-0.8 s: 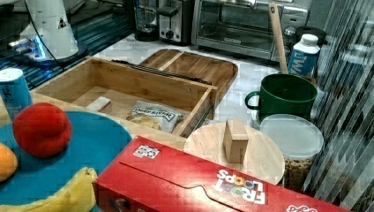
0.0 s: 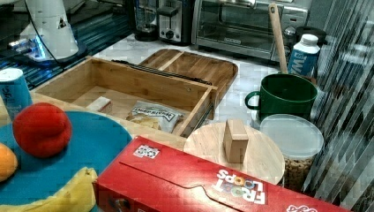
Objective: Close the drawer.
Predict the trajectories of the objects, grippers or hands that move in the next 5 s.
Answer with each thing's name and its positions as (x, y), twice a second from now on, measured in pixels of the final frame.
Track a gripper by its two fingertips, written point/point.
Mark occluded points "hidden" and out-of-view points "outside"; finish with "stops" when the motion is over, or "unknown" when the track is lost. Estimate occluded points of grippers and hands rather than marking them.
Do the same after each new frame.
wooden drawer with black handle: (129, 102) (129, 102) (129, 102) (129, 102) (129, 102) (126, 105) (120, 110) (103, 126) (94, 134) (86, 141) (78, 148)
black robot gripper: outside (186, 18)/(189, 16) (182, 30)/(185, 28) (176, 46)/(179, 44) (167, 65)/(169, 64) (158, 75)/(161, 73) (151, 78)/(154, 77) (139, 93)/(142, 91) (132, 102)/(135, 100) (126, 109)/(130, 107) (121, 116)/(124, 114)

